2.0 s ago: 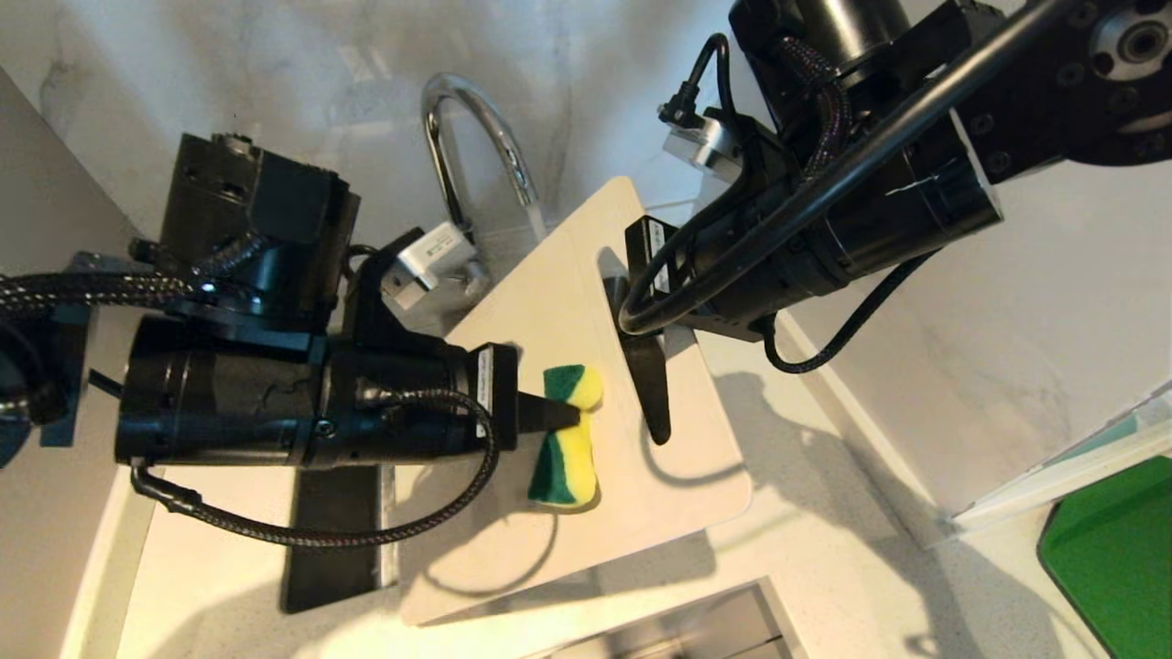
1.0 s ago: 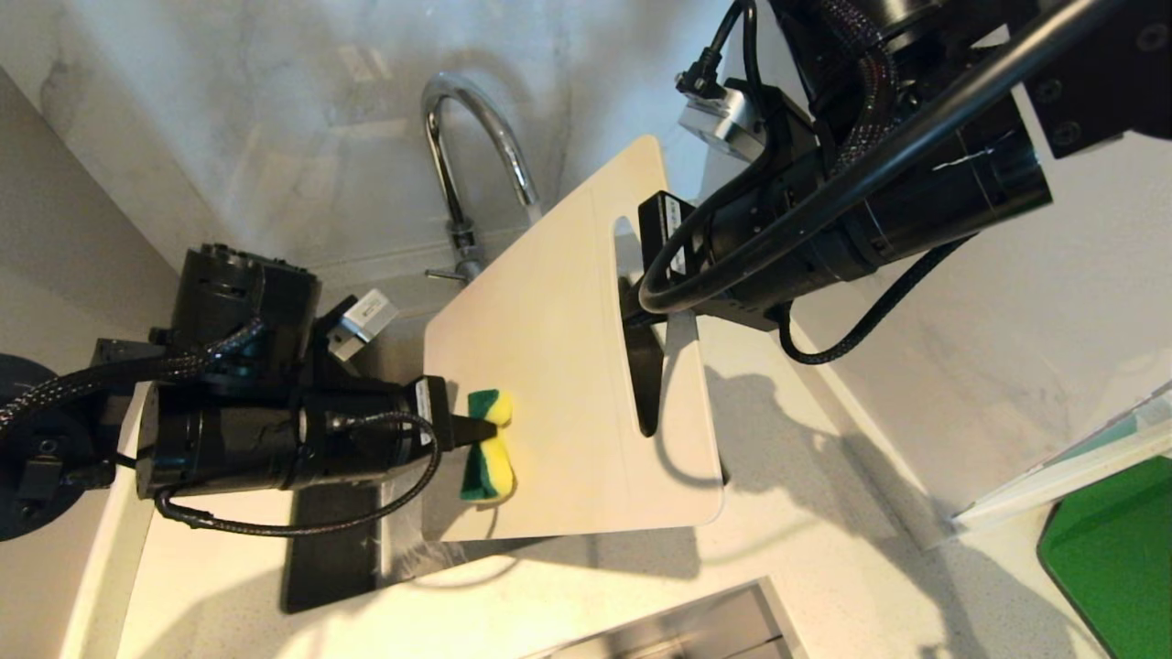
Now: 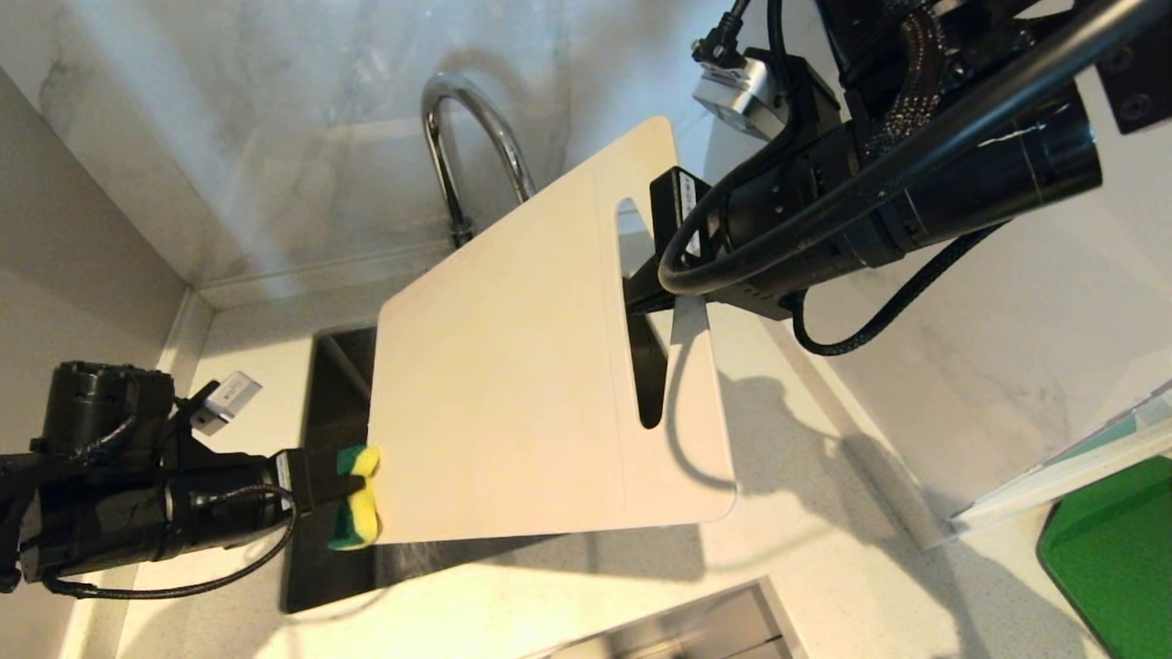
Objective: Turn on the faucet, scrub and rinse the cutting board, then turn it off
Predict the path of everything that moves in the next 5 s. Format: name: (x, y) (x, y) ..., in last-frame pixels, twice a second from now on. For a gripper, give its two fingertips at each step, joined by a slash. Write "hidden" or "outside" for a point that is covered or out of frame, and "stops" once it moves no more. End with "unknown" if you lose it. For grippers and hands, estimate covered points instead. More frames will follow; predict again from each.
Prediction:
white cutting board: (548, 361) (545, 366) (543, 370) (552, 386) (586, 432) (617, 474) (629, 464) (638, 450) (647, 421) (660, 385) (658, 361)
yellow and green sponge: (355, 496) (316, 432) (371, 314) (518, 271) (559, 351) (511, 438) (454, 446) (373, 501) (331, 546) (345, 508) (427, 422)
robot's left gripper: (357, 488)/(358, 487) (314, 432)/(315, 431) (337, 280)/(338, 279) (548, 253)/(549, 251) (580, 352)/(581, 351) (515, 424)/(516, 423) (467, 427)/(468, 427) (366, 503)/(368, 502) (335, 535)/(337, 535) (341, 504)/(343, 504) (418, 376)/(419, 375)
robot's right gripper: (614, 303)/(624, 305) (621, 302)/(631, 305) (619, 305)/(629, 308) (617, 319)/(627, 322) (618, 315)/(625, 316) (619, 312)/(624, 313) (628, 305)/(634, 306) (642, 289)/(648, 291) (659, 260)/(664, 262) (695, 217)/(700, 220) (692, 198)/(697, 202)

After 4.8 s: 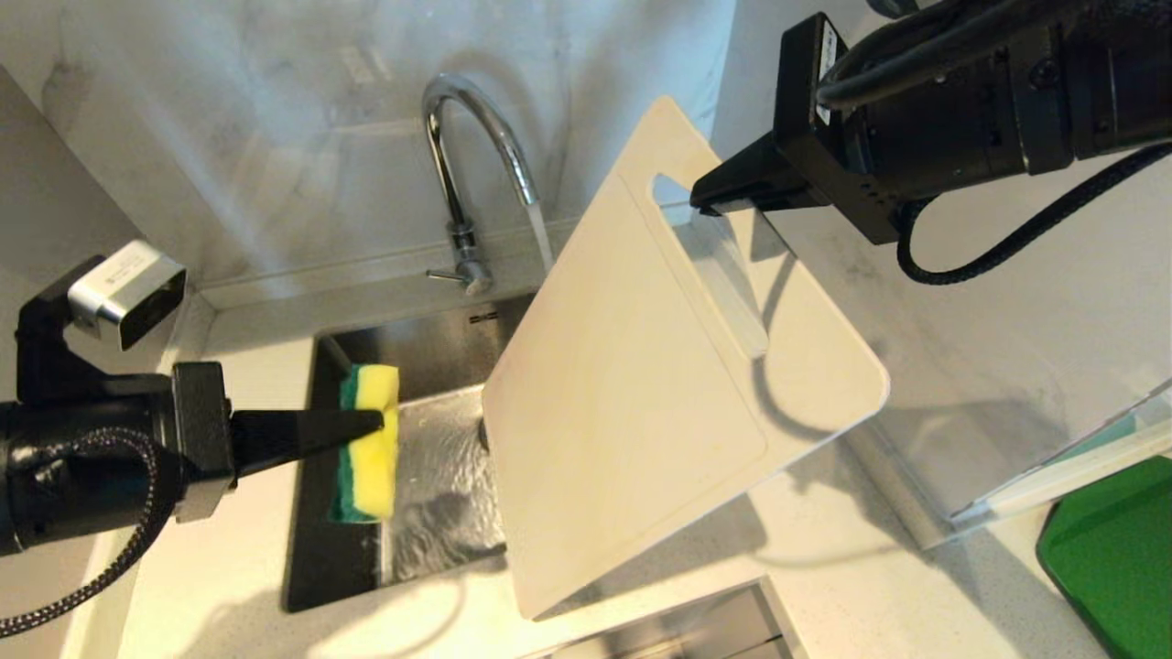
white cutting board: (661, 362) (653, 359) (652, 357) (656, 354) (662, 341) (667, 335) stops
yellow and green sponge: (368, 443) (514, 390) (599, 442) (608, 480) (576, 546) (543, 592) (529, 602) (576, 550) (590, 544) (576, 573) (571, 579)
robot's left gripper: (369, 430)/(370, 429) (516, 360)/(518, 359) (607, 422)/(609, 422) (616, 460)/(618, 460) (575, 528)/(577, 528) (542, 575)/(544, 575) (520, 602)/(522, 602) (584, 518)/(586, 518) (607, 516)/(609, 517) (590, 547)/(592, 547) (536, 595)/(538, 595)
robot's right gripper: (696, 198)/(701, 201) (686, 201)/(691, 204) (690, 199)/(695, 203) (696, 195)/(700, 198) (706, 186)/(711, 189) (712, 178)/(717, 182) stops

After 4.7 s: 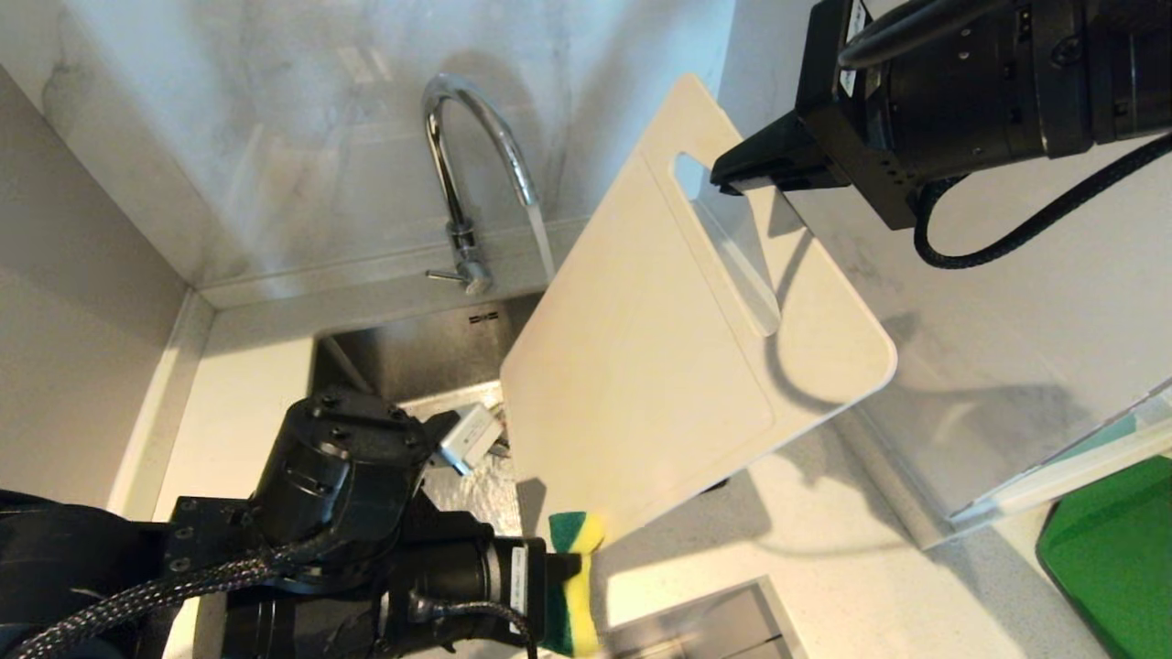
white cutting board: (674, 337) (674, 336) (674, 335) (677, 337) (676, 337) (674, 336) (674, 335) (687, 330) (718, 331) (777, 357) (819, 370)
yellow and green sponge: (571, 582) (571, 577) (570, 572) (579, 580) (563, 605) (531, 629) (485, 654) (408, 606) (330, 556) (325, 559) (331, 566)
robot's left gripper: (573, 566)/(575, 567) (524, 599)/(526, 599) (561, 560)/(563, 560) (580, 566)/(582, 566) (566, 589)/(568, 589) (537, 621)/(538, 621) (489, 638)/(491, 638) (412, 587)/(413, 586) (335, 547)/(337, 547) (329, 551)/(331, 551) (337, 556)/(339, 556)
robot's right gripper: (716, 176)/(721, 180) (715, 178)/(719, 181) (717, 174)/(722, 178) (715, 177)/(719, 181) (714, 178)/(719, 182) (715, 178)/(719, 181) (717, 177)/(721, 180) (728, 168)/(732, 172) (765, 164)/(769, 168) (852, 188)/(856, 192) (914, 229)/(917, 234)

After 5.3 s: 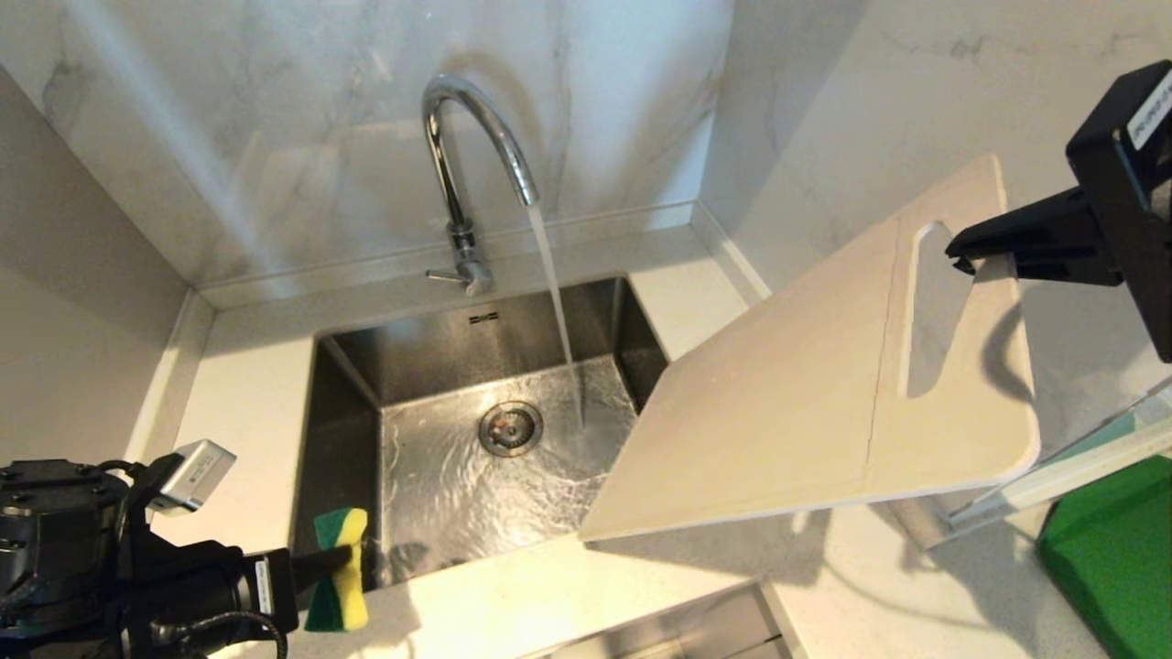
white cutting board: (833, 383) (848, 375) (863, 367) (878, 369) (866, 379) (840, 386) (826, 406) (812, 427) (794, 446) (779, 456) (768, 461)
robot's right gripper: (957, 249)/(960, 255) (1006, 252)/(1009, 258) (1038, 249)/(1041, 256) (1032, 274)/(1035, 280) (1009, 294)/(1012, 300) (999, 314)/(1002, 319) (993, 382)/(996, 386) (976, 434)/(979, 438) (954, 481)/(957, 486) (922, 510)/(926, 516) (902, 532)/(906, 539)

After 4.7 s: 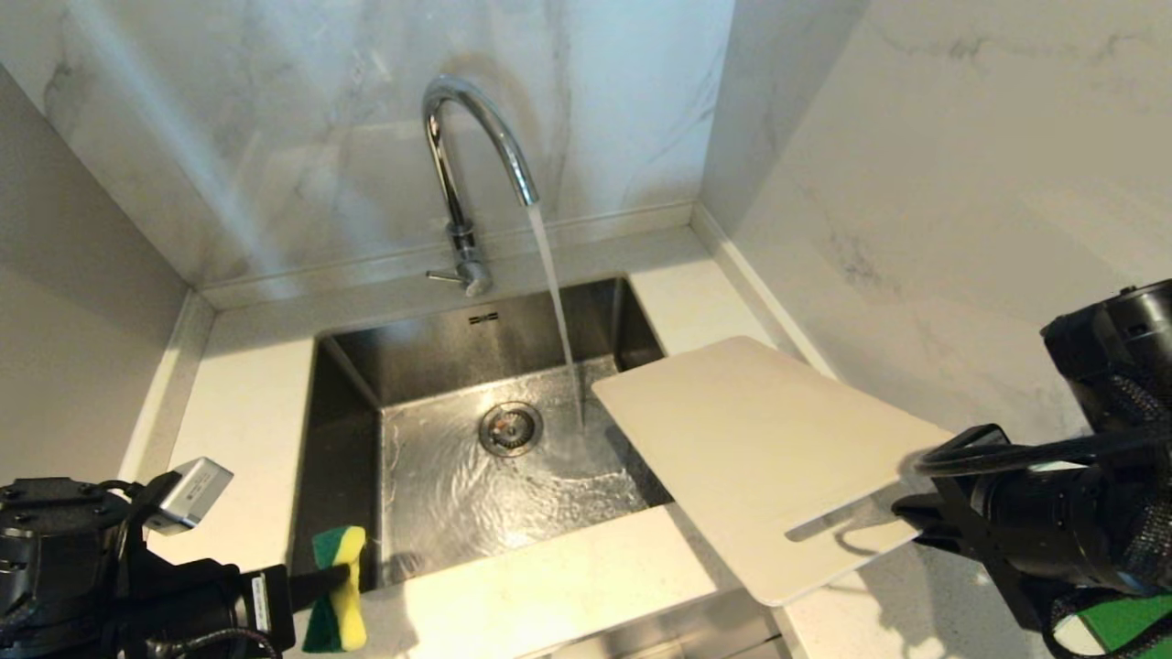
white cutting board: (775, 459) (764, 462) (755, 466) (752, 479) (748, 492) (746, 498) (743, 511) (742, 521) stops
robot's right gripper: (912, 521)/(916, 527) (896, 540)/(900, 547) (870, 556)/(875, 563) (863, 585)/(868, 592) (848, 608)/(854, 616) (841, 621)/(847, 630) (834, 641)/(840, 650) (833, 657)/outside outside outside (812, 624)/outside

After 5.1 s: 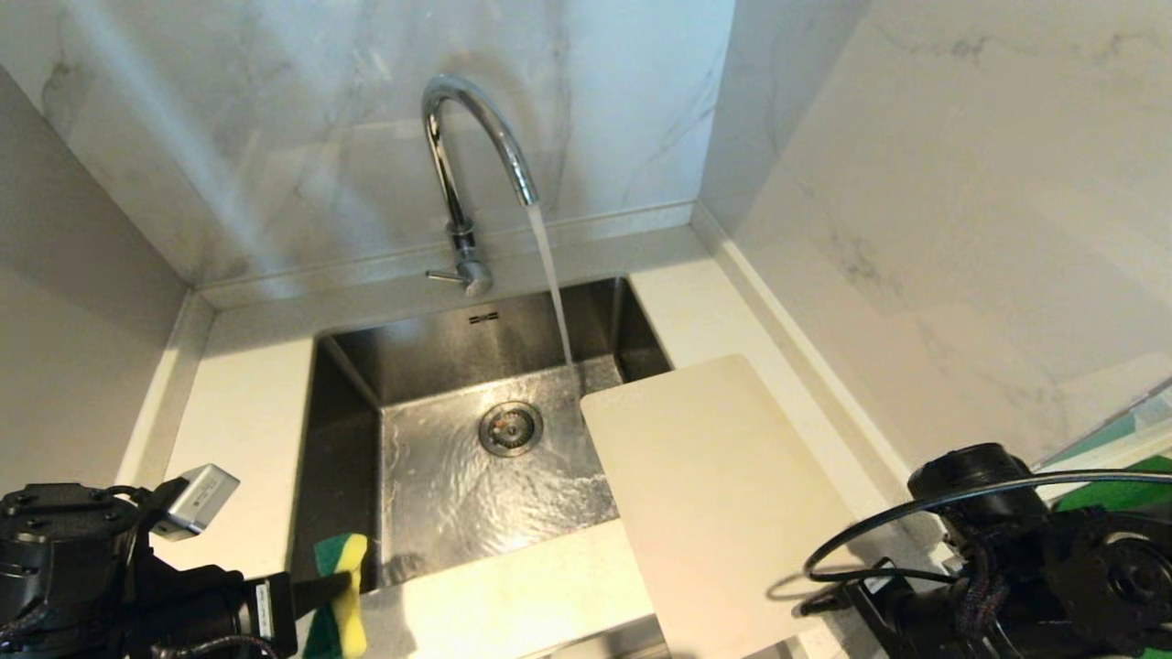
robot's left gripper: (341, 584)/(343, 584) (340, 583)/(341, 582) (336, 580)/(338, 580) (335, 581)/(337, 581) (328, 576)/(329, 576) (327, 576)/(328, 575) (331, 574)/(332, 574) (333, 573)/(334, 573) (333, 572)/(335, 572) (331, 571)/(333, 570) (313, 596)/(314, 596)
robot's right gripper: (812, 615)/outside (853, 589)/(884, 625) (1016, 446)/(1018, 447) outside outside outside outside outside outside outside outside

